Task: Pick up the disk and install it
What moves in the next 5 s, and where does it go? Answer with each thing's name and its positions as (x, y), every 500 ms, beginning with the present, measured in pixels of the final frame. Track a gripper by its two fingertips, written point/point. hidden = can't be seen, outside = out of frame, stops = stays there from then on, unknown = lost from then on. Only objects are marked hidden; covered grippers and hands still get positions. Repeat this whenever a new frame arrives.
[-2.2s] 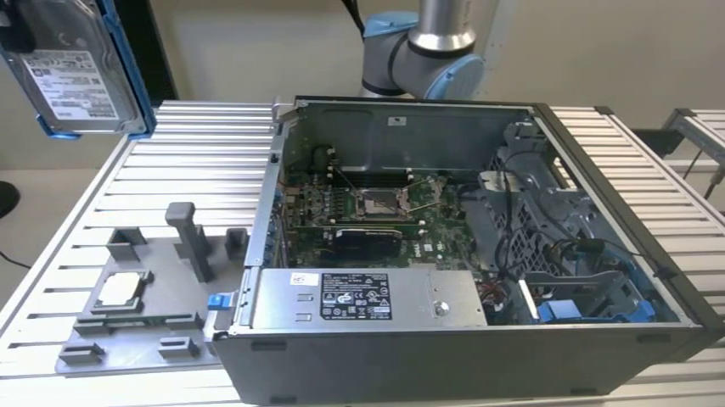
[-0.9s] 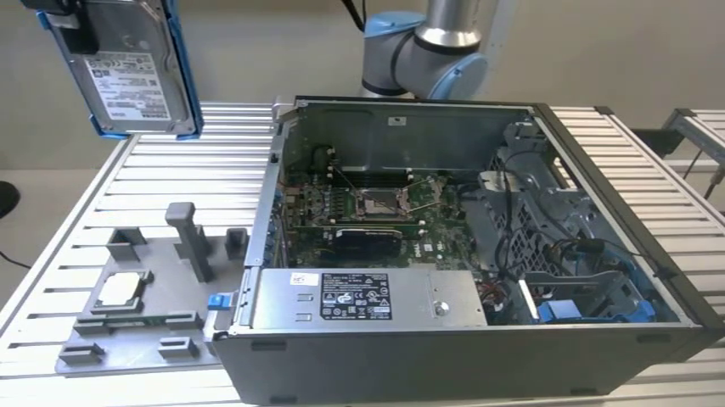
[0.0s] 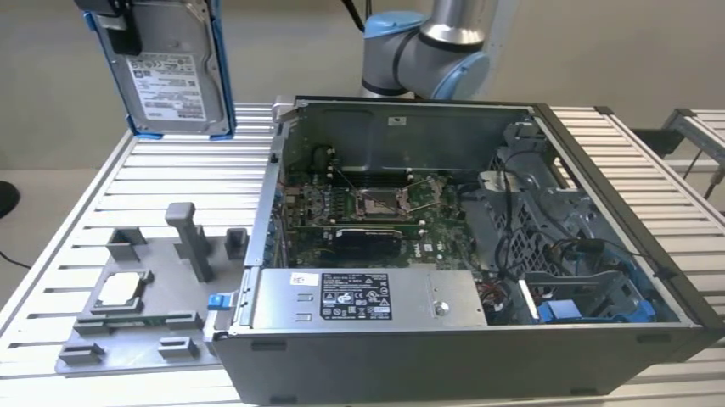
hard drive in blue caddy: (163, 60) (185, 60) (207, 61) (231, 63) (254, 65) (274, 68) (294, 71) (314, 74) (337, 77) (361, 80) (385, 83)
gripper: (137, 45)/(137, 45) (160, 46)/(160, 46) (183, 46)/(183, 46) (206, 47)/(206, 47) (230, 50)/(230, 50) (249, 53)/(249, 53) (267, 57)/(267, 57) (288, 60)/(288, 60) (312, 63)/(312, 63) (336, 66)/(336, 66) (360, 68)/(360, 68)

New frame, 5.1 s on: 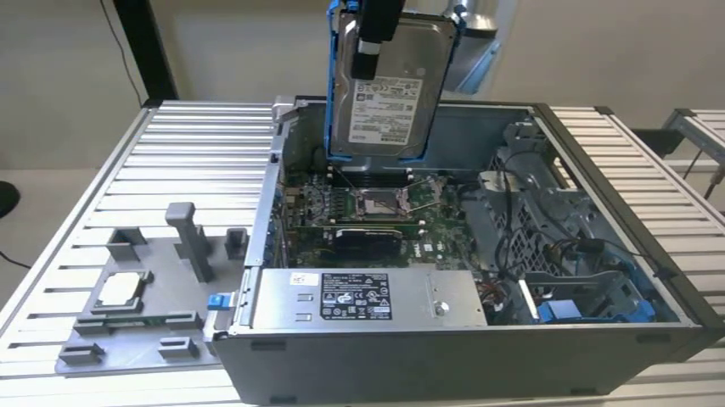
hard drive in blue caddy: (390, 84) (409, 87) (425, 91) (439, 95) (451, 100) (461, 105) (471, 111) (478, 120) (485, 129) (491, 138) (495, 144)
gripper: (364, 69)/(364, 69) (385, 72)/(385, 72) (399, 75)/(399, 75) (411, 79)/(411, 79) (423, 82)/(423, 82) (435, 86)/(435, 86) (442, 93)/(442, 93) (448, 102)/(448, 102) (453, 112)/(453, 112) (459, 122)/(459, 122) (462, 128)/(462, 128)

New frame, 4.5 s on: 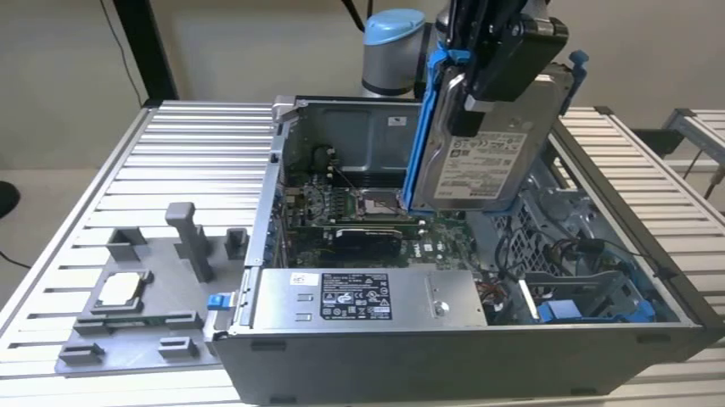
hard drive in blue caddy: (491, 138) (495, 144) (497, 152) (505, 159) (517, 166) (540, 175) (563, 184) (586, 193) (609, 202) (616, 208) (622, 213)
gripper: (459, 122)/(459, 122) (462, 128)/(462, 128) (463, 136)/(463, 136) (468, 141)/(468, 141) (485, 148)/(485, 148) (511, 156)/(511, 156) (535, 166)/(535, 166) (557, 176)/(557, 176) (583, 184)/(583, 184) (605, 192)/(605, 192) (614, 197)/(614, 197)

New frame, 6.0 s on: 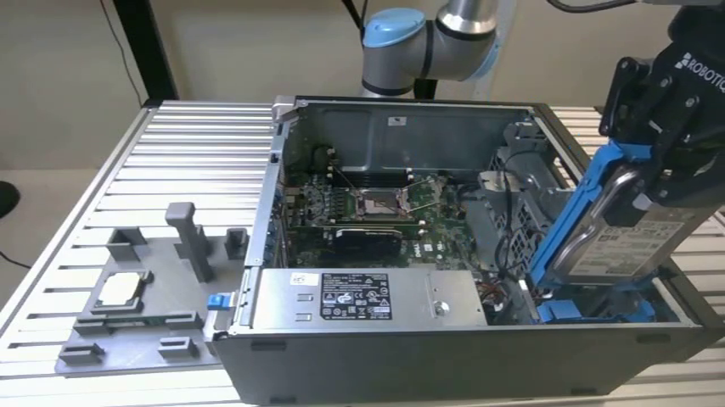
hard drive in blue caddy: (636, 224) (636, 227) (637, 230) (635, 234) (634, 237) (632, 238) (631, 239) (630, 240) stops
gripper: (610, 205)/(610, 205) (607, 210)/(607, 210) (608, 213)/(608, 213) (607, 218)/(607, 218) (605, 221)/(605, 221) (602, 224)/(602, 224) (601, 226)/(601, 226) (599, 225)/(599, 225) stops

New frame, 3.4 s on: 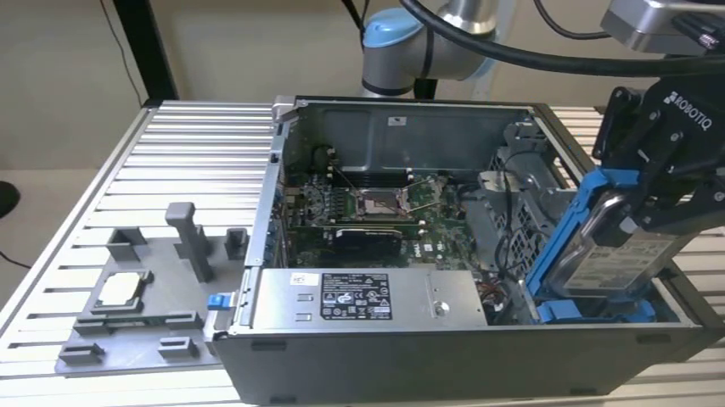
hard drive in blue caddy: (630, 240) (630, 241) (629, 243) (629, 245) (629, 249) (628, 250) (607, 272) (573, 308) stops
gripper: (599, 225)/(599, 225) (598, 224)/(598, 224) (596, 227)/(596, 227) (596, 229)/(596, 229) (598, 234)/(598, 234) (597, 237)/(597, 237) (586, 194)/(632, 268) (587, 192)/(633, 267) stops

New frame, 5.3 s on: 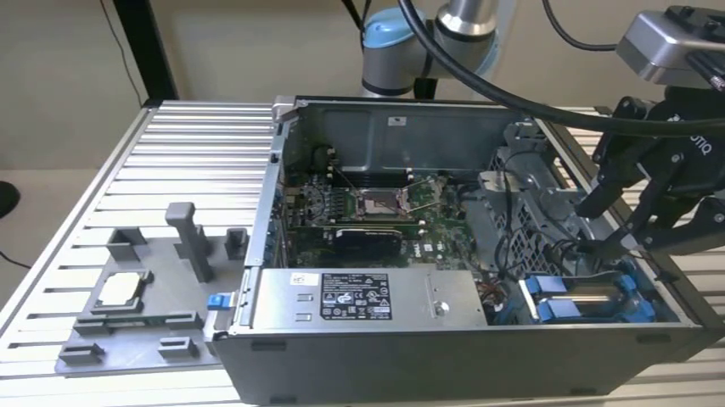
gripper: (586, 188)/(628, 264) (587, 188)/(628, 265) (591, 186)/(632, 262) (595, 187)/(632, 263) (597, 190)/(626, 265) (598, 192)/(623, 266) (598, 193)/(621, 267) (598, 195)/(618, 269) (598, 199)/(615, 272) (598, 201)/(611, 273) (595, 202)/(603, 274)

